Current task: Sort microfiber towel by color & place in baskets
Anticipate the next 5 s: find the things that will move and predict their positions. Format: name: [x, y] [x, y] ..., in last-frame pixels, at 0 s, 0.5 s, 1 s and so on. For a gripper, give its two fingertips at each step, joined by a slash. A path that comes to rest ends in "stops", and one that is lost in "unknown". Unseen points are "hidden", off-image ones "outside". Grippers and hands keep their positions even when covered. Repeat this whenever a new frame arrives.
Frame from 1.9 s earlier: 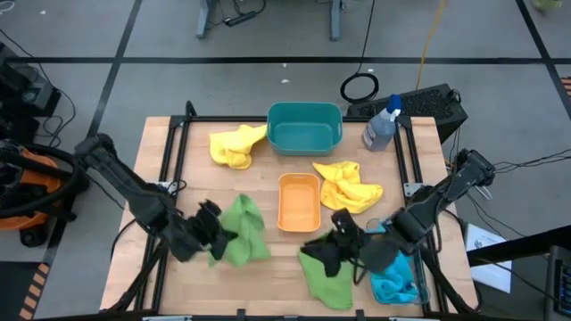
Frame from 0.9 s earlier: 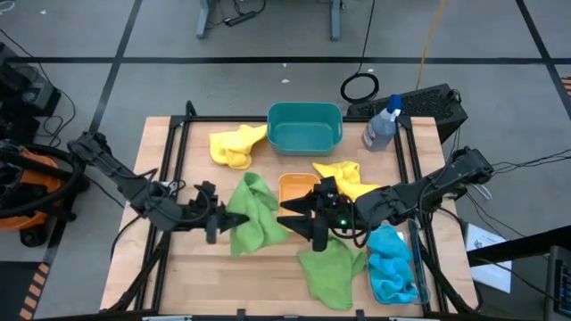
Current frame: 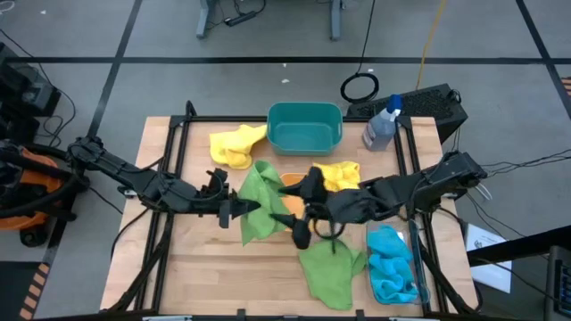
green towel: [263, 202] [261, 202] [261, 197] [272, 180] [289, 132] [305, 93] [317, 121] [321, 129] [320, 132] stops
robot's left gripper: [261, 204]/[261, 205] [261, 204]/[261, 205] [260, 209]/[260, 213] [261, 205]/[261, 215] [258, 172]/[265, 180] [253, 135]/[262, 138] [250, 128]/[259, 129] [250, 126]/[258, 127] [251, 123]/[258, 126] [255, 124]/[262, 128] [257, 125]/[264, 128]
robot's right gripper: [269, 213]/[277, 190] [255, 220]/[264, 199] [259, 213]/[261, 209] [281, 194]/[281, 193] [297, 130]/[297, 130] [310, 101]/[310, 101] [320, 124]/[320, 124] [321, 133]/[323, 131] [319, 140]/[328, 135] [315, 114]/[324, 108] [320, 125]/[321, 124]

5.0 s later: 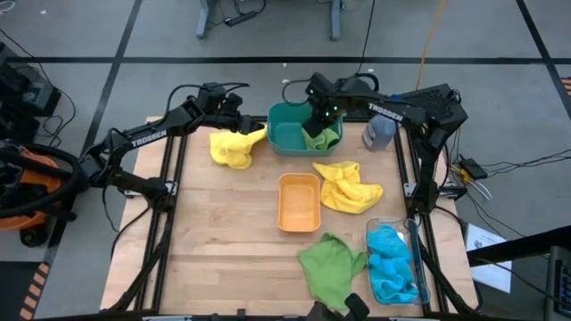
green towel: [331, 270] [331, 270] [331, 270] [331, 270] [331, 270] [331, 270] [327, 277] [321, 284] [315, 280] [297, 249] [288, 201]
robot's left gripper: [257, 125]/[264, 128] [263, 136]/[269, 138] [266, 145]/[272, 147] [265, 172]/[271, 176] [265, 204]/[270, 212] [259, 230]/[262, 242] [249, 244]/[251, 258] [238, 248]/[240, 264] [240, 246]/[242, 261] [255, 246]/[256, 262] [279, 234]/[274, 246]
robot's right gripper: [320, 125]/[321, 124] [328, 123]/[328, 123] [323, 131]/[323, 131] [331, 194]/[331, 194] [336, 239]/[339, 235] [323, 253]/[333, 238] [316, 272]/[328, 255] [308, 277]/[315, 268] [311, 271]/[312, 271] [296, 246]/[296, 246] [295, 186]/[295, 186]

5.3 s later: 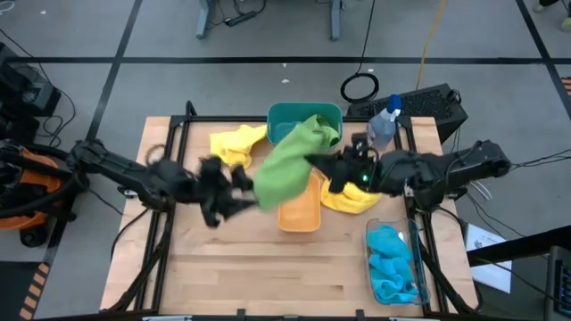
green towel: [287, 167] [305, 125] [316, 103] [307, 121] [307, 137] [308, 135] [305, 133] [301, 132] [296, 131] [294, 133] [291, 132]
robot's left gripper: [268, 186]/[259, 202] [265, 131]/[266, 153] [264, 128]/[266, 146] [283, 106]/[291, 126] [298, 118]/[307, 145] [302, 112]/[308, 135] [305, 125]/[306, 127] [295, 121]/[296, 123] [293, 123]/[294, 124] [293, 125]/[296, 130] [278, 121]/[283, 133]
robot's right gripper: [306, 155]/[306, 155] [314, 115]/[314, 115] [332, 86]/[332, 86] [314, 110]/[314, 110] [308, 126]/[308, 126] [307, 127]/[307, 127] [304, 127]/[304, 127] [319, 132]/[322, 131] [325, 128]/[327, 127] stops

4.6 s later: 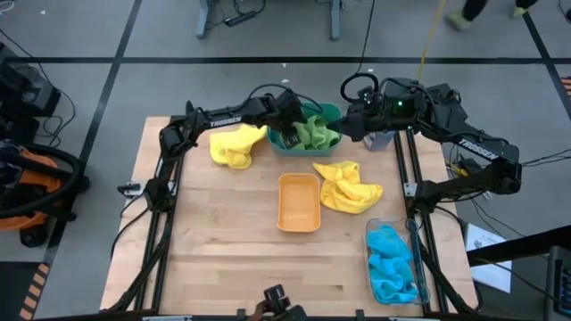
yellow towel: [235, 146] [235, 146] [235, 146] [235, 146] [235, 146] [233, 144] [242, 134] [249, 128] [251, 143] [258, 173] [270, 190]
robot's left gripper: [290, 124]/[294, 132] [277, 116]/[283, 129] [254, 110]/[261, 123] [237, 137]/[244, 148] [230, 147]/[236, 156] [229, 141]/[229, 141] [224, 134]/[224, 134] [238, 123]/[238, 124] [239, 130]/[239, 130] [241, 163]/[241, 163] [265, 206]/[265, 206]
robot's right gripper: [326, 126]/[328, 124] [326, 128]/[329, 125] [327, 133]/[330, 130] [328, 141]/[331, 138] [328, 139]/[331, 136] [328, 138]/[331, 135] [308, 121]/[311, 118] [263, 144]/[264, 139] [276, 134]/[279, 123] [270, 167]/[269, 153] [271, 191]/[271, 189]

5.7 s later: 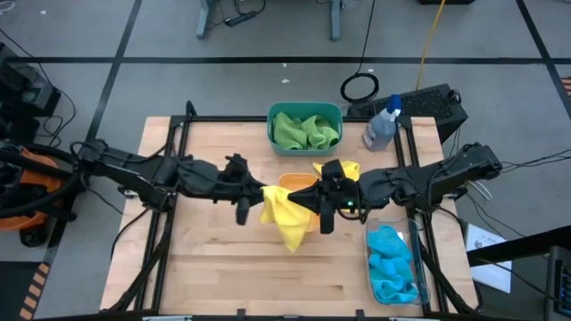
yellow towel: [287, 214] [293, 206] [299, 204] [290, 213] [281, 218] [279, 217] [278, 217] [279, 195] [279, 187] [271, 188] [263, 189]
robot's left gripper: [276, 192]/[276, 195] [290, 189]/[292, 192] [293, 179]/[294, 182] [300, 189]/[300, 193] [285, 194]/[285, 195] [262, 193]/[269, 208] [273, 202]/[273, 203] [279, 190]/[279, 191] [274, 179]/[274, 179] [267, 196]/[267, 196] [272, 176]/[272, 176]
robot's right gripper: [288, 197]/[288, 197] [300, 204]/[301, 201] [306, 202]/[312, 190] [304, 208]/[306, 193] [300, 203]/[300, 203] [304, 213]/[305, 210] [299, 214]/[300, 211] [290, 208]/[292, 204] [294, 172]/[299, 158] [294, 196]/[297, 182] [264, 206]/[264, 205]

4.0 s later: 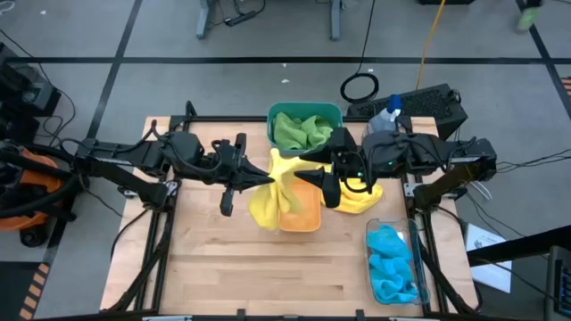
yellow towel: [279, 187] [271, 188] [263, 189] [266, 195] [274, 206] [278, 215] [278, 215] [283, 213] [288, 211] [292, 205] [291, 189]
robot's left gripper: [274, 179]/[274, 179] [267, 196]/[267, 196] [272, 176]/[272, 176] [269, 182]/[269, 183] [268, 191]/[268, 191] [274, 202]/[274, 202] [285, 188]/[285, 188] [275, 180]/[275, 184] [279, 174]/[280, 177] [291, 191]/[295, 207] [288, 179]/[289, 183]
robot's right gripper: [294, 172]/[299, 158] [294, 196]/[297, 182] [264, 206]/[264, 205] [296, 206]/[296, 197] [305, 198]/[305, 174] [288, 203]/[285, 183] [286, 196]/[286, 196] [308, 167]/[308, 167] [306, 176]/[306, 176] [297, 188]/[297, 188] [302, 184]/[302, 184]

